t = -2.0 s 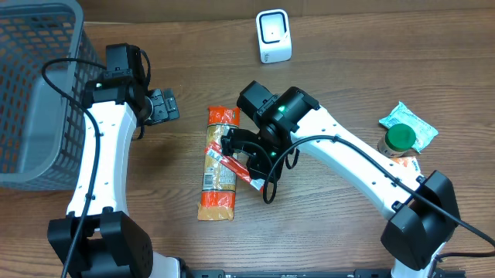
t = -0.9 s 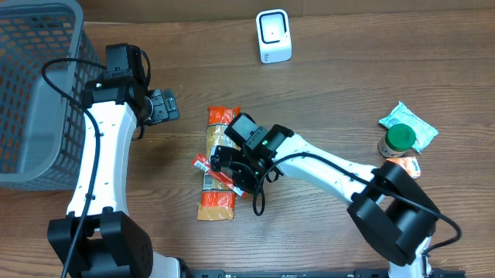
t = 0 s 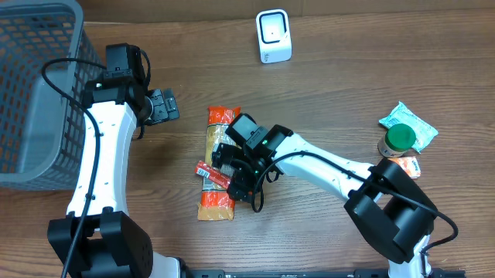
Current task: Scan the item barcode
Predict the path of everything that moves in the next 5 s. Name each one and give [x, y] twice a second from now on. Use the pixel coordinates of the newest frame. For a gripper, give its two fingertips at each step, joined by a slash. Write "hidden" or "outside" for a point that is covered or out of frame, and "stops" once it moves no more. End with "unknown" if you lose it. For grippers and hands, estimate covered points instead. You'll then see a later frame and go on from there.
red stick sachet: [223, 181] [223, 181] [223, 181] [223, 181] [223, 181] [222, 181] [221, 182] [221, 180] [225, 176] [231, 172] [238, 168]
robot's right gripper: [234, 199]/[243, 169] [250, 182]/[261, 168] [247, 193]/[256, 186] [244, 194]/[251, 189] [243, 194]/[251, 190] [241, 197]/[248, 193] [238, 199]/[246, 195] [242, 197]/[244, 197] [247, 189]/[247, 189] [248, 187]/[248, 187] [263, 188]/[263, 188]

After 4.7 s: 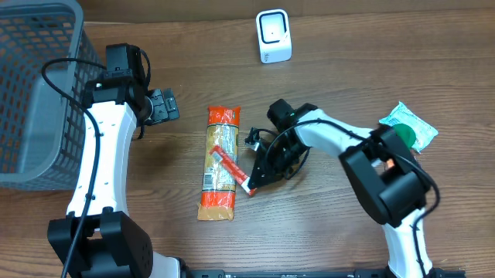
red stick sachet: [233, 170] [242, 168] [251, 165] [270, 100] [284, 52] [278, 45] [276, 40] hidden hidden [288, 48] hidden
robot's right gripper: [252, 188]/[252, 188] [272, 193]/[272, 193] [273, 187]/[273, 187] [285, 134]/[285, 134] [293, 83]/[293, 83] [302, 58]/[302, 58] [307, 46]/[307, 46] [310, 57]/[310, 57] [312, 56]/[312, 56] [305, 53]/[305, 53] [309, 58]/[309, 58]

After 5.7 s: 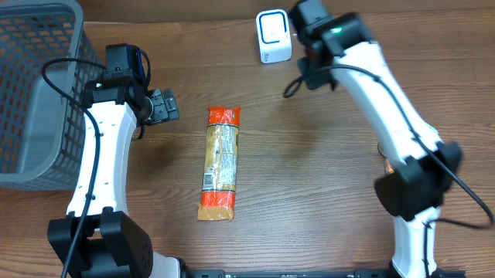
red stick sachet: hidden [320, 113] [330, 136] [337, 154] [340, 161] [340, 161] [340, 161] [340, 161] [347, 161] [359, 161] [361, 161]
robot's right gripper: [326, 74]/[326, 74] [330, 107]/[330, 107] [339, 157]/[340, 157] [350, 177]/[350, 177] [346, 179]/[356, 178] [329, 164]/[343, 164] [325, 158]/[338, 158] [326, 154]/[329, 154] [338, 161]/[340, 161] [348, 162]/[352, 162] [341, 157]/[351, 157]

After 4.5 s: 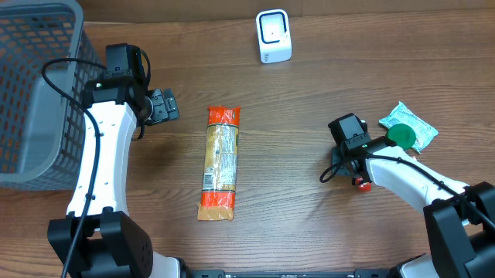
orange-ended spaghetti packet: [220, 163] [220, 163] [220, 163] [220, 163] [220, 163] [226, 162] [239, 159] [249, 158] [251, 158] [253, 157] [260, 156]
robot's left gripper: [132, 121]/[170, 110] [132, 121]/[170, 110] [132, 121]/[170, 110] [132, 121]/[170, 110] [163, 120]/[181, 113] [194, 158]/[194, 158] [215, 163]/[216, 163] [235, 166]/[235, 166] [211, 146]/[211, 146] [228, 150]/[228, 150] [240, 150]/[240, 150]
robot's right gripper: [348, 162]/[352, 162] [341, 157]/[351, 157] [270, 118]/[291, 118] [237, 139]/[270, 135] [241, 143]/[275, 139] [249, 149]/[284, 144] [250, 149]/[285, 145] [253, 149]/[288, 144] [256, 150]/[292, 145] [260, 156]/[296, 151] [260, 156]/[296, 151]

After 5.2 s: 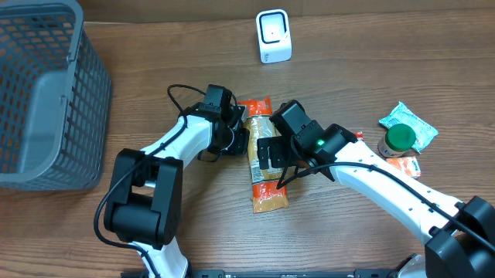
orange-ended spaghetti packet: [263, 155] [265, 155] [265, 155] [265, 155] [265, 155] [265, 155] [262, 156] [254, 158] [254, 158] [258, 162] [265, 169]
robot's left gripper: [245, 149]/[245, 149] [246, 157]/[246, 157] [226, 157]/[226, 157] [193, 154]/[201, 151] [179, 153]/[209, 141] stops
robot's right gripper: [260, 156]/[296, 151] [259, 155]/[294, 151] [256, 147]/[293, 143] [249, 141]/[285, 139] [248, 153]/[282, 148] [243, 152]/[278, 145] [249, 153]/[282, 146] [237, 157]/[269, 147] [244, 156]/[259, 149] [244, 166]/[255, 154] [258, 174]/[270, 155]

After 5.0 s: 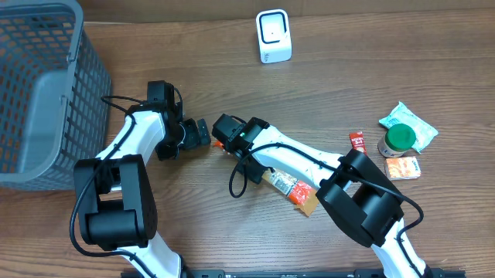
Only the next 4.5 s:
orange-ended spaghetti packet: [265, 169] [264, 169] [264, 169] [264, 169] [264, 168] [263, 166] [263, 166] [272, 156] [288, 139] [303, 102]
robot's left gripper: [177, 152]/[208, 140] [177, 152]/[207, 140] [167, 153]/[198, 142] [159, 153]/[191, 143] stops
robot's right gripper: [258, 174]/[270, 155] [250, 173]/[266, 149] [250, 172]/[265, 150] [250, 172]/[264, 151] [253, 168]/[261, 156] [253, 162]/[257, 157] [253, 162]/[257, 157] [253, 162]/[257, 157] [281, 128]/[287, 124] [288, 112]/[294, 108]

